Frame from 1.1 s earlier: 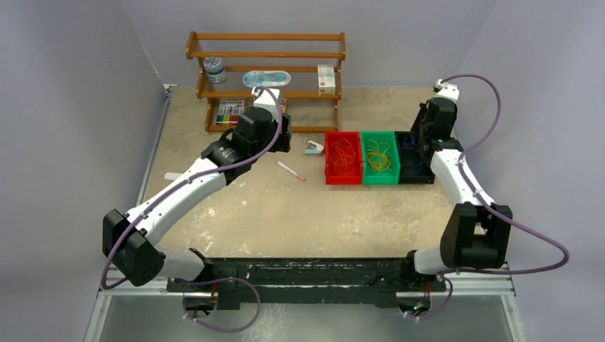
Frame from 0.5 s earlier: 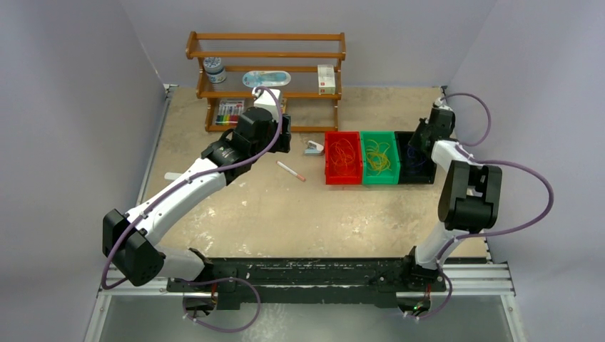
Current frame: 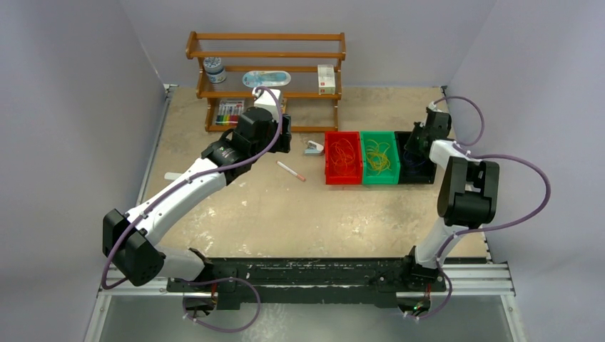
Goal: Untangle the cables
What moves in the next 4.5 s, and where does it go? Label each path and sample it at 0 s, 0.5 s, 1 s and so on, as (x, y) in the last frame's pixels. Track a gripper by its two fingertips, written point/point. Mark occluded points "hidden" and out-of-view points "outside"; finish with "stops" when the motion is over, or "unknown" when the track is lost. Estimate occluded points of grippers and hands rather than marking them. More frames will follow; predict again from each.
robot's left gripper: (270, 133)/(290, 136) (271, 133)/(291, 137) (271, 133)/(291, 137) (272, 134)/(291, 138) (273, 135)/(292, 138) (273, 135)/(292, 139) (272, 135)/(292, 138) (264, 136)/(284, 137) (217, 143)/(239, 136) (199, 161)/(222, 149)
robot's right gripper: (406, 146)/(407, 146) (411, 129)/(423, 133) (414, 130)/(425, 135) (415, 150)/(426, 155) (420, 154)/(432, 160) (415, 162)/(425, 167) (410, 153)/(420, 158) (418, 122)/(434, 128) (399, 124)/(422, 120) (405, 137)/(438, 132)

